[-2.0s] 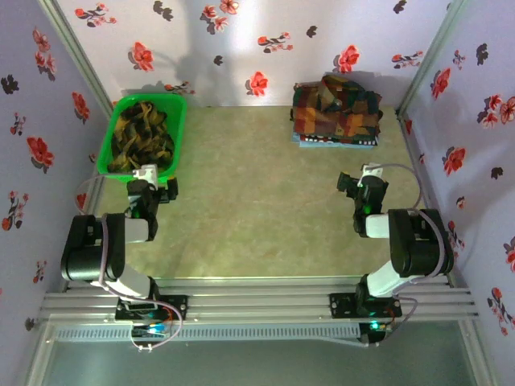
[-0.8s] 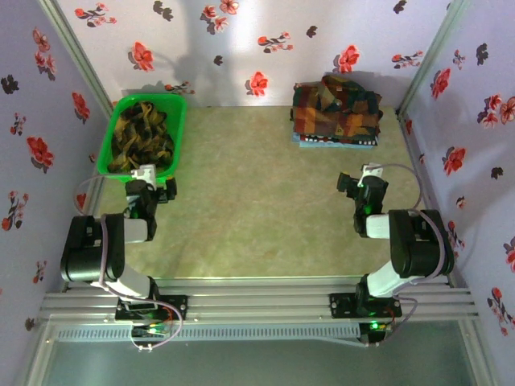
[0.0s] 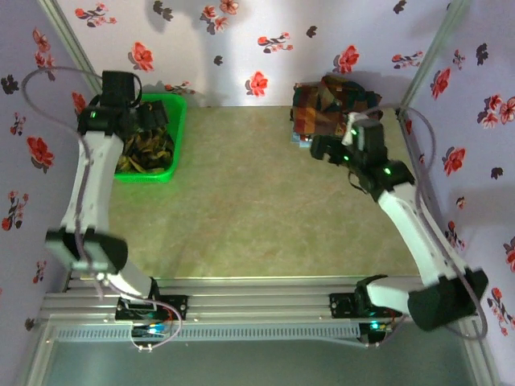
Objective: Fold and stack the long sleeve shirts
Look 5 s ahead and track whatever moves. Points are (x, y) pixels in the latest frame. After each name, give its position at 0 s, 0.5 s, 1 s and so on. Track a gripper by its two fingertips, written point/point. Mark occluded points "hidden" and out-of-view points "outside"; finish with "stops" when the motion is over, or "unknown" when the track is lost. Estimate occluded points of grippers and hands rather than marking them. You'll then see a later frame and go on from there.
yellow and black plaid shirt: (142, 138) (142, 138) (143, 132) (173, 95) (231, 95) (262, 169) (262, 169) (262, 169) (261, 168) (257, 147) (244, 122)
robot's left gripper: (124, 124)/(157, 114) (133, 150)/(159, 144) (151, 149)/(151, 149) (137, 11)/(137, 11) (221, 48)/(228, 39) (184, 133)/(204, 118) (228, 188)/(242, 182) (222, 221)/(236, 216) (234, 220)/(235, 220) (196, 143)/(196, 143) (168, 80)/(168, 80)
robot's right gripper: (318, 143)/(347, 147) (251, 158)/(278, 157) (251, 160)/(277, 160) (258, 150)/(283, 155) (296, 146)/(321, 157) (290, 173)/(317, 179) (291, 186)/(308, 189) (287, 193)/(304, 195) (293, 197)/(298, 198) (317, 147)/(317, 147) (333, 97)/(334, 97)

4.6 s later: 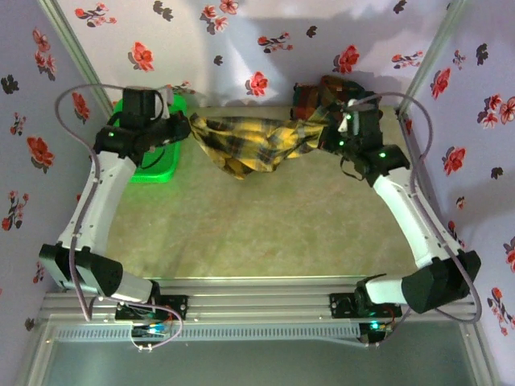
yellow and black plaid shirt: (256, 142) (241, 117) (227, 92) (218, 98) (211, 113) (260, 144) (266, 171) (267, 179) (261, 179) (255, 182) (250, 186)
robot's left gripper: (187, 126)/(187, 126) (158, 59)/(158, 59) (121, 4)/(121, 4) (105, 26)/(105, 26) outside (211, 35)/(228, 38) (203, 124)/(231, 121) (205, 247)/(228, 236) (204, 234)/(205, 233) (157, 227)/(168, 221) (160, 212)/(180, 200)
robot's right gripper: (325, 135)/(325, 135) (331, 80)/(332, 80) (313, 4)/(314, 5) (332, 31)/(333, 32) (300, 61)/(301, 61) (351, 110)/(354, 116) (359, 142)/(377, 158) (319, 238)/(340, 244) (321, 246)/(322, 246) (249, 239)/(260, 244) (293, 147)/(312, 153)

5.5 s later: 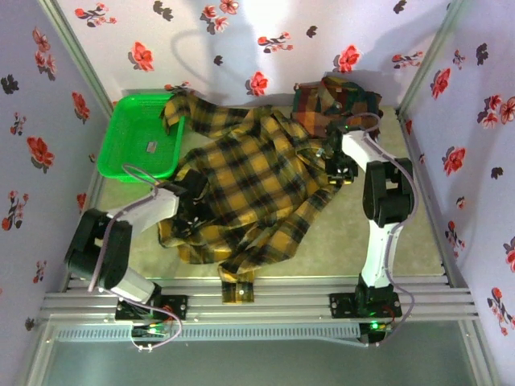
yellow and black plaid shirt: (245, 189) (245, 194) (245, 198) (245, 198) (245, 198) (246, 197) (248, 194) (254, 186) stops
robot's left gripper: (191, 230)/(209, 220) (171, 228)/(189, 218) (171, 212)/(191, 200) (173, 223)/(192, 211) (175, 225)/(194, 212) (175, 226)/(194, 214) (177, 221)/(196, 209) (186, 192)/(205, 184) (182, 178)/(206, 166) (172, 218)/(196, 209) (166, 234)/(179, 225)
robot's right gripper: (336, 182)/(345, 182) (346, 219)/(349, 220) (318, 166)/(333, 169) (299, 183)/(309, 181) (303, 183)/(311, 181) (304, 182)/(311, 180) (330, 172)/(330, 172) (355, 145)/(356, 145) (349, 159)/(368, 163) (337, 218)/(348, 223) (348, 205)/(357, 210)

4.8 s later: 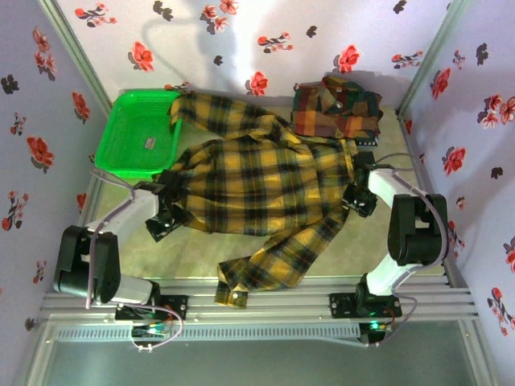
robot's left gripper: (163, 235)/(179, 225) (174, 223)/(178, 218) (170, 243)/(170, 243) (162, 246)/(175, 228) (195, 201)/(211, 190) (201, 172)/(219, 159) (165, 196)/(189, 177) (160, 237)/(177, 220) (166, 224)/(172, 217) (171, 218)/(172, 218) (168, 216)/(168, 216)
robot's right gripper: (348, 207)/(358, 213) (335, 196)/(344, 201) (319, 180)/(327, 185) (330, 170)/(342, 179) (338, 179)/(351, 187) (346, 164)/(362, 174) (325, 215)/(343, 227) (319, 238)/(336, 250) (312, 235)/(328, 247) (314, 246)/(325, 254) (328, 243)/(329, 244)

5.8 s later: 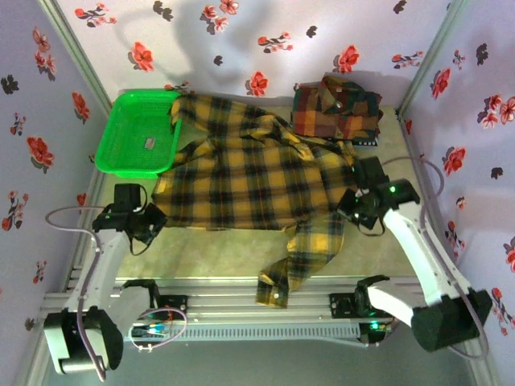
yellow and black plaid shirt: (257, 179) (258, 173) (258, 171) (259, 169) (259, 168) (258, 167) stops
robot's left gripper: (163, 223)/(163, 223) (162, 217)/(162, 217) (163, 208)/(163, 208) (160, 207)/(174, 192) (188, 201)/(211, 184) (213, 205)/(235, 192) (213, 202)/(235, 189) (214, 202)/(235, 188) (212, 209)/(233, 193) (205, 198)/(226, 181) (224, 204)/(246, 190)
robot's right gripper: (344, 215)/(345, 215) (338, 184)/(339, 184) (333, 175)/(334, 175) (326, 167)/(338, 172) (299, 228)/(323, 228) (306, 253)/(314, 253) (300, 189)/(300, 189) (287, 145)/(288, 145) (275, 127)/(275, 127) (269, 170)/(269, 171) (291, 194)/(292, 196)

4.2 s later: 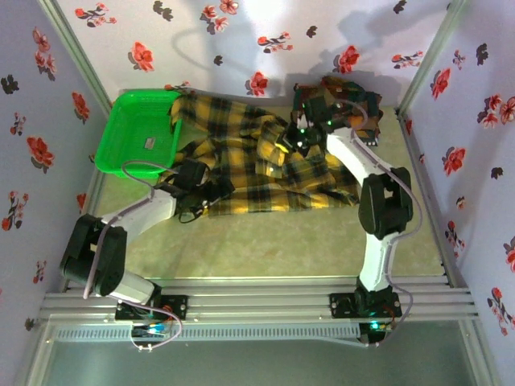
robot's left gripper: (210, 206)/(230, 190) (206, 198)/(227, 182) (237, 201)/(258, 188) (254, 199)/(272, 189) (261, 198)/(274, 189) (269, 194)/(271, 192) (247, 190)/(247, 190) (207, 191)/(207, 191) (190, 195)/(190, 195) (181, 198)/(181, 198) (180, 198)/(180, 198)
robot's right gripper: (277, 144)/(277, 145) (272, 180)/(273, 182) (298, 191)/(299, 193) (298, 183)/(311, 201) (309, 203)/(327, 217) (311, 210)/(329, 224) (316, 206)/(335, 221) (319, 197)/(339, 211) (319, 188)/(339, 203) (319, 188)/(339, 202) (319, 183)/(339, 196)

